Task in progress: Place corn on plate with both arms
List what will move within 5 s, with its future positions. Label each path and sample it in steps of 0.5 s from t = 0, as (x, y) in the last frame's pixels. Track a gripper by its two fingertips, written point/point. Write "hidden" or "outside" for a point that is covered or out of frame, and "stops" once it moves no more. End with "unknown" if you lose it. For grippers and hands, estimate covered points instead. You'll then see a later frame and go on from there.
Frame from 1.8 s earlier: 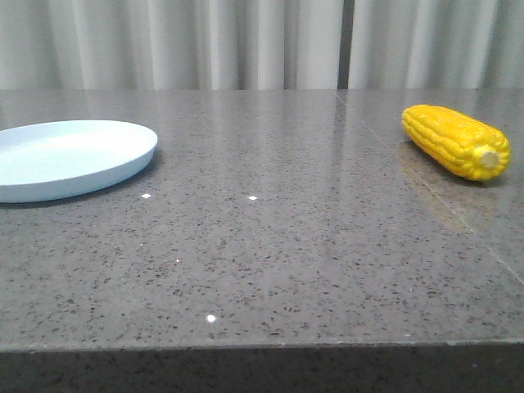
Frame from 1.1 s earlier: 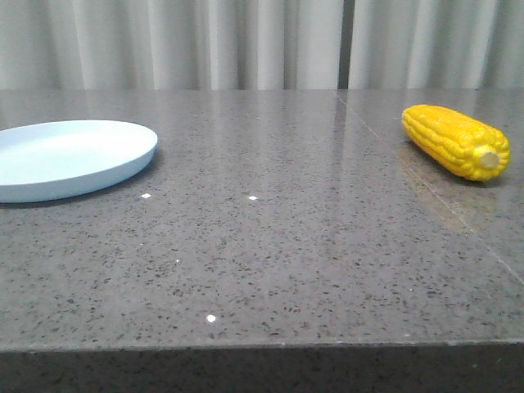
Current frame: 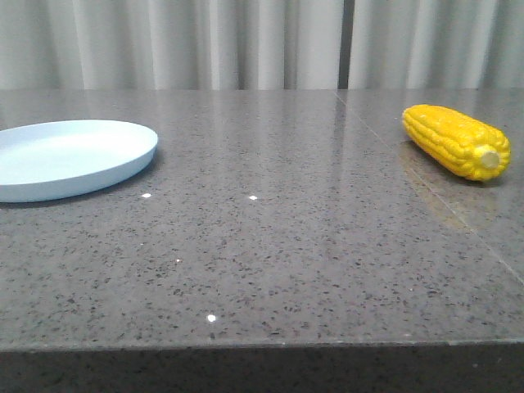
light blue plate: (56, 160) (56, 160) (56, 160) (56, 160) (56, 160) (56, 160) (67, 154) (133, 114) (222, 135) (242, 152) (242, 157)
robot's left gripper: outside outside outside outside outside outside outside (34, 80)/(35, 80) (151, 124)/(153, 124) (140, 137)/(171, 126) (56, 47)/(95, 41)

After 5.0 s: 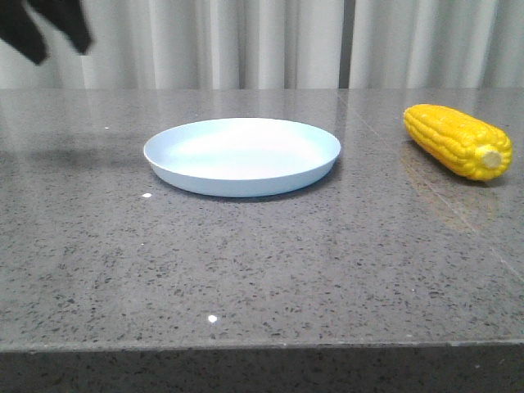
yellow corn cob: (457, 142) (457, 142) (457, 142) (457, 142) (457, 142) (457, 142) (457, 142) (433, 112) (357, 91) (260, 120) (254, 140)
robot's left gripper: (43, 43)/(80, 37) outside outside outside stops
robot's right gripper: outside outside outside outside outside (488, 62)/outside (421, 127)/(481, 137) (426, 115)/(466, 123) (328, 59)/(371, 69) (233, 113)/(277, 122) (228, 129)/(284, 138)

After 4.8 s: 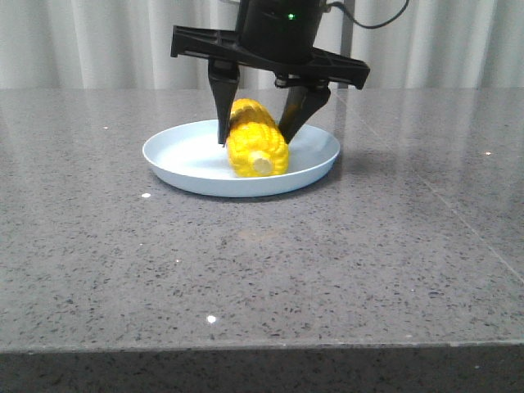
yellow corn cob: (255, 140) (252, 140) (248, 140) stops
robot's right gripper: (232, 131)/(280, 139) (227, 22)/(288, 37) outside outside outside outside outside stops

